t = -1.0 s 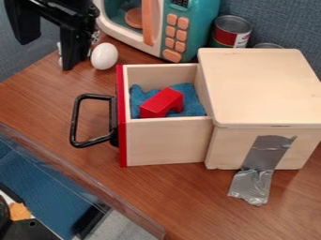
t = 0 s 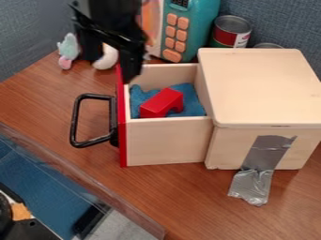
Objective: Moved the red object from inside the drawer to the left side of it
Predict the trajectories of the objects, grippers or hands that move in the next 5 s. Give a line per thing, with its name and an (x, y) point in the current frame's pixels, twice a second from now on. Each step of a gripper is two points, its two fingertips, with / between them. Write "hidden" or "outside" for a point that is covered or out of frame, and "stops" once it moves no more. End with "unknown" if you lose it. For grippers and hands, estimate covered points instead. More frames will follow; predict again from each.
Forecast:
red arch block: (161, 104) (161, 104) (161, 104) (160, 105) (160, 105) (158, 105) (140, 84) (102, 40) (72, 24) (54, 49) (35, 74)
black robot gripper: (92, 61)/(128, 82) (120, 72)/(154, 92) (135, 82)/(167, 101) (133, 88)/(164, 106) (139, 97)/(173, 113) (146, 104)/(173, 115) (128, 83)/(155, 94) (90, 37)/(118, 48) (60, 21)/(88, 30) (42, 47)/(68, 55) (24, 74)/(49, 80)

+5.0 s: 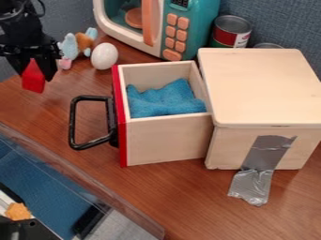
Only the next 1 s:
black robot gripper: (24, 74)/(49, 80) (17, 67)/(45, 73) (10, 60)/(41, 66)

